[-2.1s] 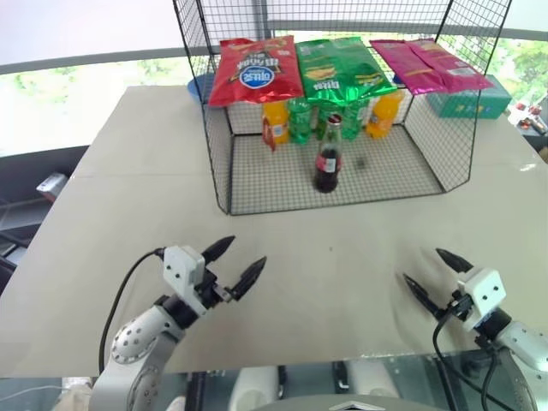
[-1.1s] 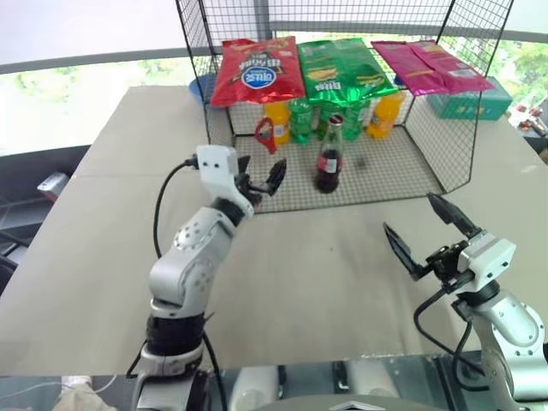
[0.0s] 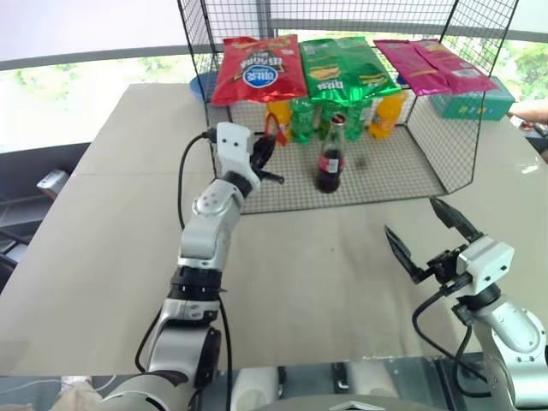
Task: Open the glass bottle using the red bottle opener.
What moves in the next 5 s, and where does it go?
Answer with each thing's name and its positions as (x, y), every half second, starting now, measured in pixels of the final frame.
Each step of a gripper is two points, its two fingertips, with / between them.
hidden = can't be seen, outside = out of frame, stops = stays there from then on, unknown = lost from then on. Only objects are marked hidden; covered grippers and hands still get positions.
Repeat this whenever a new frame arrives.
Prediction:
red bottle opener: (275, 130) (279, 138) (296, 180) (312, 194) (322, 212) (335, 219) (365, 223) (383, 226) (391, 221) (399, 216) (402, 213)
glass cola bottle: (330, 158) (326, 158) (329, 157) (333, 156) (335, 156) (336, 157) (339, 158) (339, 158) (341, 166) (344, 181) (347, 211)
red metal bottle cap: (338, 119) (333, 118) (337, 117) (341, 117) (342, 117) (345, 117) (348, 117) (348, 117) (347, 124) (348, 140) (358, 176)
left gripper: (268, 135)/(275, 137) (272, 145)/(277, 147) (287, 186)/(291, 190) (302, 199)/(305, 203) (313, 215)/(317, 221) (306, 202)/(315, 217) (301, 164)/(323, 193) (333, 141)/(363, 155) (342, 146)/(365, 163) (351, 158)/(368, 181) (355, 177)/(375, 215)
right gripper: (384, 225)/(430, 198) (367, 246)/(402, 219) (334, 223)/(355, 200) (317, 231)/(324, 219) (308, 235)/(318, 218) (322, 235)/(326, 228) (351, 234)/(355, 230) (366, 233)/(370, 230) (374, 228)/(378, 224) (381, 222)/(386, 219) (386, 218)/(391, 215)

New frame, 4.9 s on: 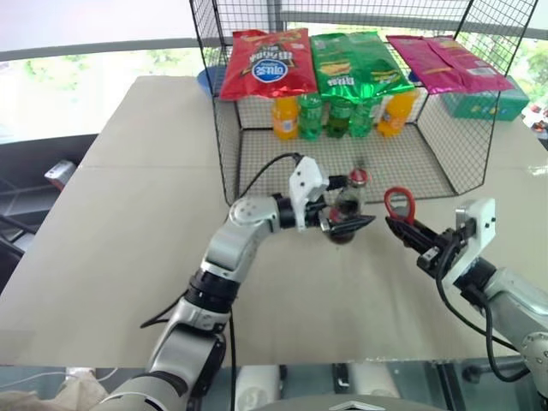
red bottle opener: (402, 213) (405, 211) (411, 207) (408, 205) (371, 178) (364, 182) (359, 182) (359, 182) (362, 182) (379, 180) (396, 184)
glass cola bottle: (348, 211) (347, 211) (347, 211) (347, 211) (347, 211) (343, 212) (341, 212) (344, 212) (358, 213) (370, 213) (380, 216)
red metal bottle cap: (358, 176) (358, 176) (358, 176) (357, 174) (355, 176) (350, 179) (348, 178) (350, 179) (354, 180) (371, 177) (388, 181)
left gripper: (355, 179)/(376, 218) (352, 170)/(372, 205) (351, 168)/(370, 204) (355, 176)/(365, 192) (353, 177)/(364, 193) (348, 179)/(359, 195) (346, 178)/(357, 194) (345, 180)/(355, 196) (349, 182)/(362, 198) (364, 179)/(377, 196) (380, 181)/(392, 199)
right gripper: (385, 218)/(390, 216) (389, 216)/(395, 213) (395, 212)/(401, 210) (392, 209)/(398, 206) (364, 181)/(372, 173) (364, 183)/(371, 172) (358, 182)/(365, 172) (360, 175)/(363, 166) (364, 173)/(365, 164) (382, 172)/(384, 164) (399, 177)/(401, 168)

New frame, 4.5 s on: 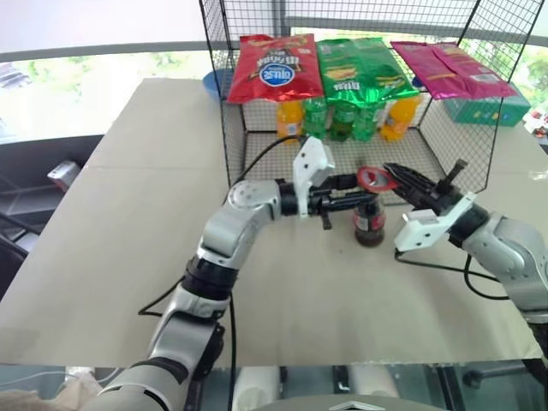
red bottle opener: (379, 180) (396, 184) (413, 188) (421, 190) (428, 194) (428, 180) (430, 177) (439, 193) (448, 208) (424, 236) (419, 248)
glass cola bottle: (370, 213) (380, 216) (389, 219) (397, 221) (395, 224) (391, 222) stops
red metal bottle cap: (371, 177) (388, 181) (404, 184) (412, 187) (418, 192) (408, 189) (404, 188) (399, 188) (394, 188) (392, 188) (382, 192)
left gripper: (364, 179)/(377, 196) (380, 181)/(392, 199) (396, 183)/(407, 202) (404, 186)/(415, 206) (409, 191)/(420, 211) (404, 189)/(415, 208) (402, 187)/(413, 206) (400, 187)/(413, 206) (399, 186)/(412, 206) (398, 185)/(412, 204) (397, 187)/(405, 209)
right gripper: (382, 172)/(384, 164) (399, 177)/(401, 168) (415, 182)/(418, 173) (425, 183)/(427, 174) (433, 186)/(435, 177) (429, 178)/(433, 168) (427, 178)/(433, 168) (434, 195)/(441, 187) (442, 213)/(449, 206) (409, 241)/(440, 226) (410, 244)/(447, 228)

